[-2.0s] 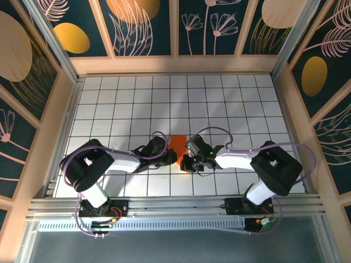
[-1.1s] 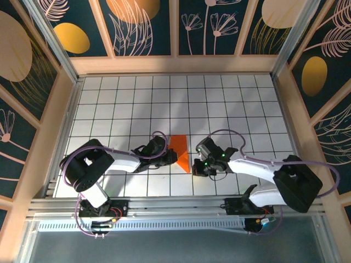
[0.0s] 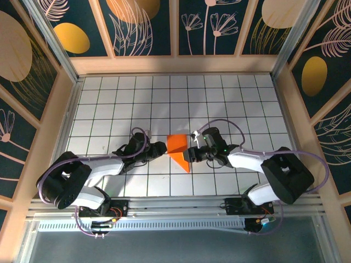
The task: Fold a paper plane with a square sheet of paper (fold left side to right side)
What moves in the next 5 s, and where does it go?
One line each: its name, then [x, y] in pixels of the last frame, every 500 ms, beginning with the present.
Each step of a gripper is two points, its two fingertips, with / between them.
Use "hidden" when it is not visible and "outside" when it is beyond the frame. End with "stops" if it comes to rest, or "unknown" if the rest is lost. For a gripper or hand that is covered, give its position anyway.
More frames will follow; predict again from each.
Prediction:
robot's left gripper: [159, 150]/[166, 147] [159, 147]/[166, 141] [165, 143]/[171, 138] [171, 139]/[173, 137] [172, 138]/[172, 138] [173, 138]/[173, 138] [173, 139]/[173, 139] [173, 139]/[173, 139] [173, 139]/[173, 139] [169, 139]/[171, 137] [153, 140]/[157, 137]
robot's right gripper: [183, 154]/[189, 152] [186, 150]/[186, 150] [188, 150]/[188, 150] [189, 150]/[189, 150] [190, 149]/[196, 147] [184, 150]/[193, 147] [177, 164]/[187, 159] [181, 163]/[188, 159] [183, 163]/[186, 161] [185, 163]/[185, 163] [183, 163]/[184, 163]

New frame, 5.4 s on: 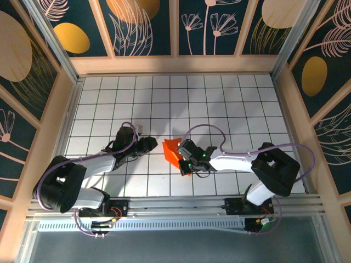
robot's left gripper: [154, 144]/[157, 142] [157, 151]/[160, 149] [163, 155]/[167, 153] [169, 155]/[174, 153] [172, 154]/[177, 151] stops
robot's right gripper: [182, 166]/[182, 166] [180, 166]/[181, 166] [182, 166]/[182, 166] [182, 166]/[182, 166] [181, 166]/[181, 166] [181, 167]/[181, 167] [180, 164]/[182, 164] [182, 157]/[186, 157] [180, 158]/[182, 158] [182, 158]/[182, 158] [184, 158]/[184, 158]

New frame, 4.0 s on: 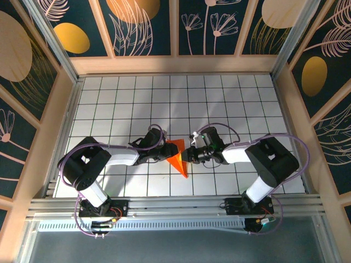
robot's left gripper: [173, 153]/[178, 150] [173, 153]/[178, 150] [173, 153]/[178, 150] [173, 153]/[178, 150] [170, 152]/[177, 149] [178, 148]/[178, 147] [180, 151]/[181, 151] stops
robot's right gripper: [179, 158]/[182, 158] [182, 158]/[182, 158] [184, 158]/[184, 158] [184, 158]/[184, 158] [184, 158]/[185, 158] [184, 158]/[184, 158] [184, 158]/[184, 158] [184, 158]/[184, 158] [184, 158]/[184, 158] [186, 153]/[188, 153] [180, 169]/[180, 169]

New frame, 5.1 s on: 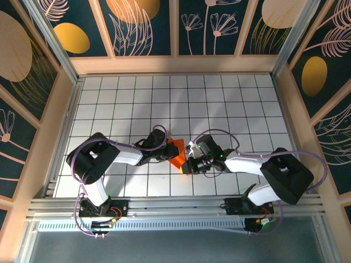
robot's right gripper: [180, 170]/[181, 170] [180, 170]/[180, 170] [181, 170]/[182, 170] [183, 172]/[183, 172] [183, 173]/[183, 173] [182, 169]/[182, 169] [181, 169]/[181, 169] [182, 172]/[182, 172] [182, 172]/[182, 172] [182, 173]/[182, 173] [187, 177]/[187, 177]

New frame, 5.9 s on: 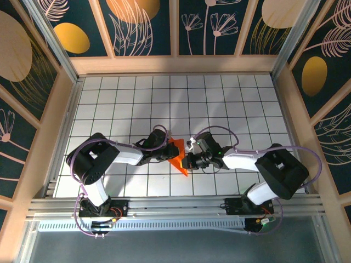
robot's left gripper: [179, 152]/[179, 152] [179, 152]/[179, 152] [179, 152]/[179, 152] [177, 144]/[177, 144] [182, 155]/[182, 155] [182, 156]/[182, 156] [179, 152]/[179, 152] [174, 140]/[175, 140] [167, 130]/[167, 130] [161, 133]/[161, 133] [180, 144]/[180, 144]

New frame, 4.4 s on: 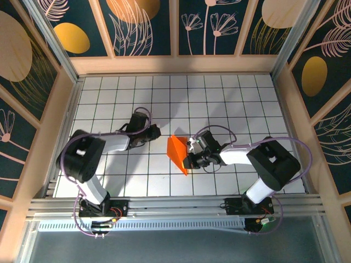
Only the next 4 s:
robot's left gripper: [160, 132]/[160, 132] [180, 143]/[180, 143] stops
robot's right gripper: [184, 165]/[184, 165] [185, 165]/[185, 165] [185, 165]/[185, 165] [185, 160]/[185, 160] [179, 155]/[179, 155] [179, 156]/[179, 156] [180, 158]/[180, 158] [181, 161]/[181, 161] [183, 164]/[183, 164]

